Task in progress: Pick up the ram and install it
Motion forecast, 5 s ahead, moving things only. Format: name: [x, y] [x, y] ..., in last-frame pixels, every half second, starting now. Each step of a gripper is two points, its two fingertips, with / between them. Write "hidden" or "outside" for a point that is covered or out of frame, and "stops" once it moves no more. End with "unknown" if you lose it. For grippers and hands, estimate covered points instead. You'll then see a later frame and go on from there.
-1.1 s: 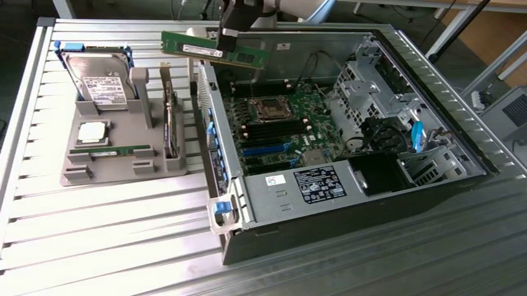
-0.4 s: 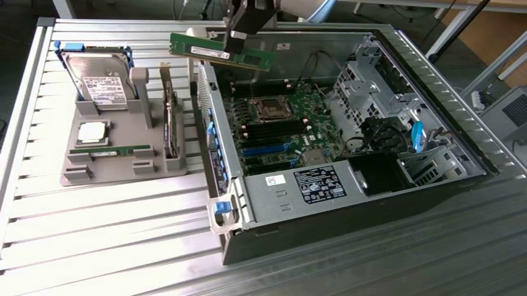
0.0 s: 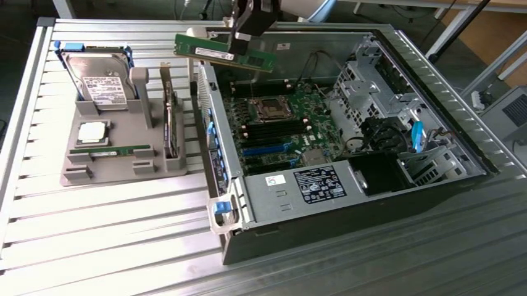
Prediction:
green RAM stick: [226, 53] [230, 55] [235, 56] [240, 58] [244, 61] [248, 63] [252, 66] [258, 70] [260, 71] [261, 73] [263, 75]
gripper: [236, 49]/[236, 50] [240, 51]/[240, 52] [246, 53]/[246, 54] [249, 55]/[249, 56] [255, 58]/[255, 59] [261, 62]/[261, 63] [263, 63]/[263, 64] [267, 66]/[267, 67] [270, 68]/[270, 69] [271, 69]/[271, 70] [273, 71]/[273, 72]

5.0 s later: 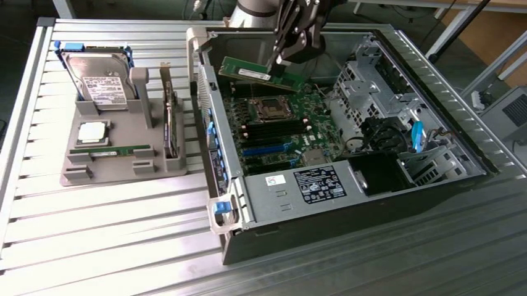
green RAM stick: [263, 75] [264, 77] [266, 79] [268, 81] [268, 82] [269, 83] [271, 85] [279, 86] [288, 86] [296, 86] [302, 86]
gripper: [273, 71]/[273, 72] [274, 73]/[274, 74] [275, 75]/[275, 76] [276, 77]/[276, 78] [277, 79]/[277, 79] [278, 80]/[278, 81] [279, 82]/[279, 83] [287, 84]/[287, 84] [296, 84]/[297, 85] [305, 84]/[305, 85] [312, 84]/[312, 85]

